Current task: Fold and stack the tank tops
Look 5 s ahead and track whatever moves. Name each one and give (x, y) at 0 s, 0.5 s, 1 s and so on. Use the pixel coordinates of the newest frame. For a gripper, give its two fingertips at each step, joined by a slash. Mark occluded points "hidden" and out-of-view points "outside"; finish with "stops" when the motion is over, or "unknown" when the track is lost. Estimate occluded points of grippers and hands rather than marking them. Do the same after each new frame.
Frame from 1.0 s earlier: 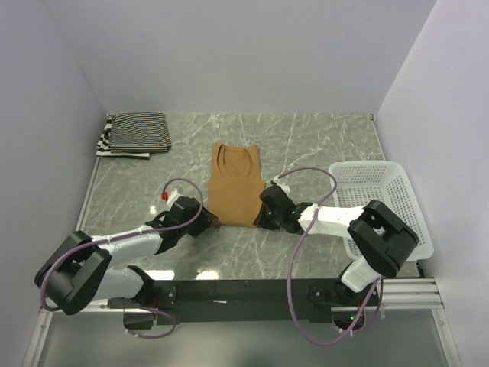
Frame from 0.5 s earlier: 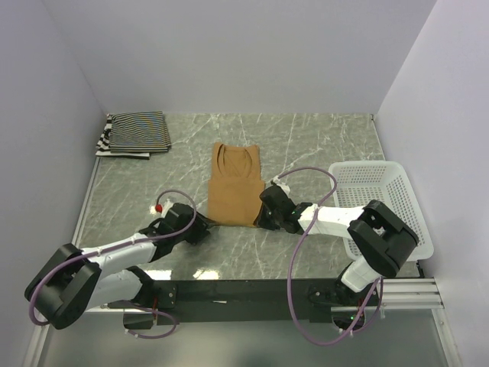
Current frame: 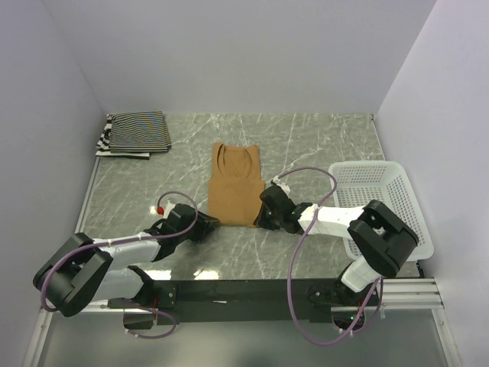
brown tank top: (236, 186) (236, 186) (236, 186) (236, 189) (237, 195) (238, 201) (237, 202) (235, 194) (232, 187) stops
robot's left gripper: (212, 230)/(216, 221) (208, 228)/(212, 219) (209, 222)/(210, 221) (208, 232)/(208, 232) (210, 259)/(210, 259) (214, 230)/(214, 230) (209, 191)/(209, 191) (203, 171)/(210, 164) (189, 171)/(201, 159) (196, 197)/(210, 186) (207, 191)/(219, 183)
robot's right gripper: (256, 223)/(256, 223) (256, 223)/(256, 223) (256, 223)/(256, 223) (258, 230)/(258, 230) (267, 253)/(267, 253) (270, 228)/(270, 228) (266, 194)/(266, 194) (256, 169)/(264, 171) (256, 183)/(266, 184) (254, 199)/(259, 199) (256, 196)/(260, 196)

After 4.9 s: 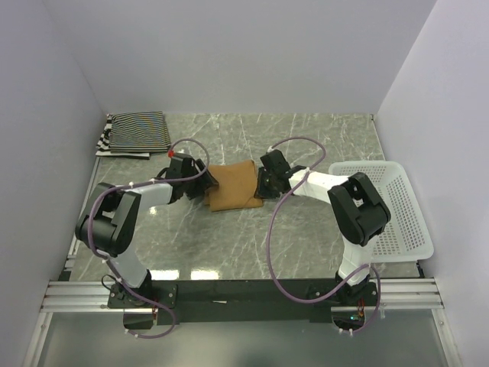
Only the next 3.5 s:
brown tank top: (234, 186) (234, 185) (213, 172) (188, 148) (169, 134) (143, 127) (138, 128) (134, 128)
robot's left gripper: (204, 192)/(217, 184) (218, 187)/(218, 187) (192, 168)/(192, 168) (170, 135)/(171, 135) (156, 112)/(156, 112) (115, 121)/(122, 119) (115, 132)/(135, 118) (182, 147)/(205, 139)
robot's right gripper: (256, 196)/(260, 196) (255, 196)/(260, 196) (254, 182)/(263, 183) (255, 198)/(264, 198) (251, 199)/(260, 200) (250, 201)/(258, 202) (254, 198)/(263, 198) (265, 189)/(282, 190)

